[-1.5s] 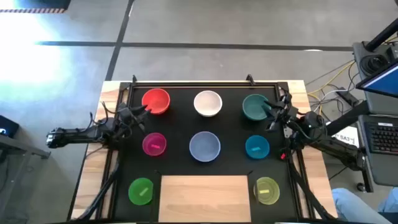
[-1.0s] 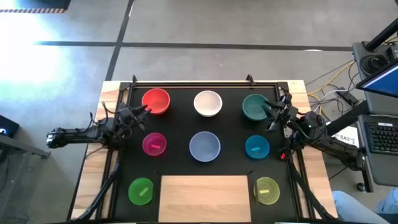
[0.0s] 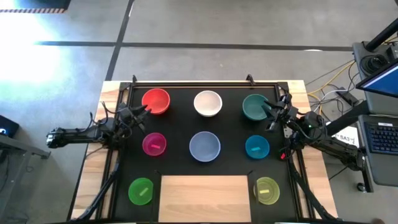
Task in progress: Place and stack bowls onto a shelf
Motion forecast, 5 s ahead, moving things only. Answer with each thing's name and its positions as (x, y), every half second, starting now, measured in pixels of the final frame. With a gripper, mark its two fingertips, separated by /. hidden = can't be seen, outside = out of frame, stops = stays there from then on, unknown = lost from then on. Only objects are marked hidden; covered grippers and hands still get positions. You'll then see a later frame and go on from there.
right gripper: (264, 101)/(261, 106) (264, 101)/(261, 106) (264, 101)/(261, 106) (264, 101)/(261, 106) (264, 101)/(261, 106) (264, 101)/(261, 106) (265, 101)/(261, 106) (264, 100)/(261, 105) (261, 101)/(259, 106) (259, 104)/(257, 111) (257, 106)/(254, 115)

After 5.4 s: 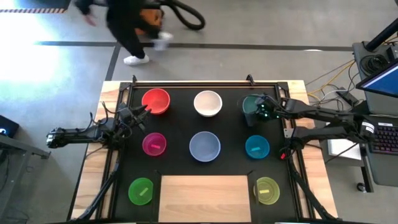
teal bowl: (256, 107) (256, 107) (255, 109) (248, 113) (233, 126) (228, 149) (229, 173) (232, 186) (232, 192) (234, 200) (234, 199)
right gripper: (254, 108)/(251, 119) (252, 111)/(249, 121) (251, 114)/(248, 120) (244, 119)/(242, 122) (230, 132)/(229, 135) (225, 156)/(225, 159) (229, 181)/(230, 184) (233, 194)/(234, 197) (234, 199)/(236, 203) (234, 202)/(236, 207) (225, 182)/(226, 190)

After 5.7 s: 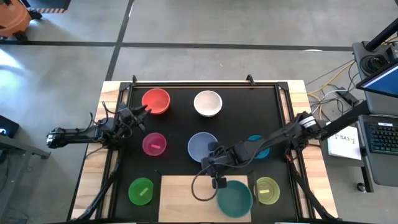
light blue bowl: (203, 147) (203, 147) (206, 150) (210, 155) (219, 179) (233, 192) (234, 195) (234, 199) stops
left gripper: (147, 105)/(151, 110) (147, 105)/(151, 110) (147, 105)/(151, 110) (147, 105)/(151, 110) (147, 105)/(151, 110) (147, 105)/(151, 110) (147, 105)/(151, 110) (147, 105)/(151, 110) (147, 105)/(151, 110) (143, 101)/(148, 106) (140, 99)/(145, 103)
right gripper: (211, 154)/(212, 167) (209, 155)/(210, 163) (210, 159)/(212, 163) (214, 163)/(215, 167) (224, 187)/(225, 189) (238, 200)/(241, 202) (239, 202)/(242, 204) (239, 206)/(242, 208) (237, 204)/(246, 211) (233, 199)/(242, 207) (228, 192)/(237, 201)

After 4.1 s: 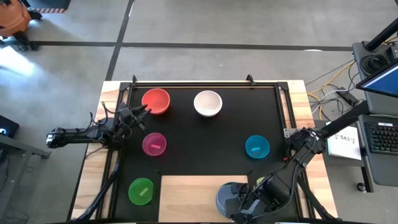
left gripper: (147, 105)/(151, 110) (142, 101)/(147, 105) (141, 99)/(146, 104) (143, 102)/(148, 107) (145, 103)/(150, 109) (153, 102)/(157, 111) (158, 101)/(162, 114) (157, 103)/(160, 115) (153, 105)/(156, 116) (153, 105)/(156, 117) (155, 103)/(159, 115)
right gripper: (237, 204)/(246, 211) (232, 198)/(241, 206) (227, 190)/(236, 199) (224, 178)/(231, 189) (221, 168)/(226, 180) (220, 164)/(224, 177) stops

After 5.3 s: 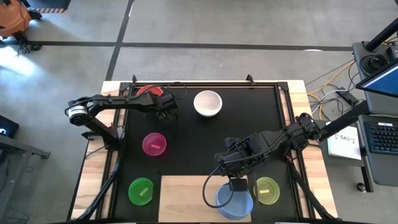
red bowl: (150, 98) (150, 98) (150, 98) (152, 101) (171, 109) (181, 142) (190, 175) (196, 180) (199, 182) (203, 181) (214, 177)
left gripper: (156, 101)/(160, 114) (156, 102)/(160, 115) (155, 104)/(157, 113) (156, 109)/(158, 112) (164, 114)/(165, 117) (171, 146)/(171, 149) (178, 182)/(177, 184) (184, 189)/(183, 192) (187, 191)/(185, 194) (194, 188)/(189, 195) (194, 179)/(188, 188)
right gripper: (220, 164)/(224, 177) (220, 164)/(224, 177) (220, 164)/(224, 177) (219, 164)/(224, 177) (218, 164)/(224, 178) (214, 165)/(220, 181) (208, 168)/(215, 184) (206, 173)/(212, 187) (208, 178)/(212, 186) (212, 182)/(214, 186) (222, 180)/(224, 183)

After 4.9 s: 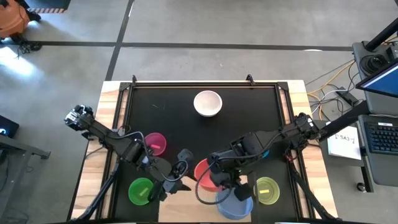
light blue bowl: (234, 200) (234, 200) (233, 200) (231, 200) (230, 200) (230, 200) (230, 200) (230, 200) (230, 199) (230, 196) (229, 194)
red bowl: (211, 175) (224, 184) (225, 191) (227, 195) (229, 189) (229, 194) (229, 198) (229, 198) (229, 198) (229, 194) (229, 191)
left gripper: (197, 180)/(191, 190) (185, 171)/(178, 183) (184, 170)/(176, 182) (183, 170)/(175, 182) stops
right gripper: (220, 179)/(221, 182) (232, 187)/(234, 190) (234, 194)/(235, 197) (236, 198)/(238, 200) (238, 193)/(240, 195) (238, 197)/(241, 200) (236, 196)/(244, 204) (236, 196)/(247, 205) (239, 200)/(251, 205) (241, 199)/(249, 202) (243, 197)/(246, 199)

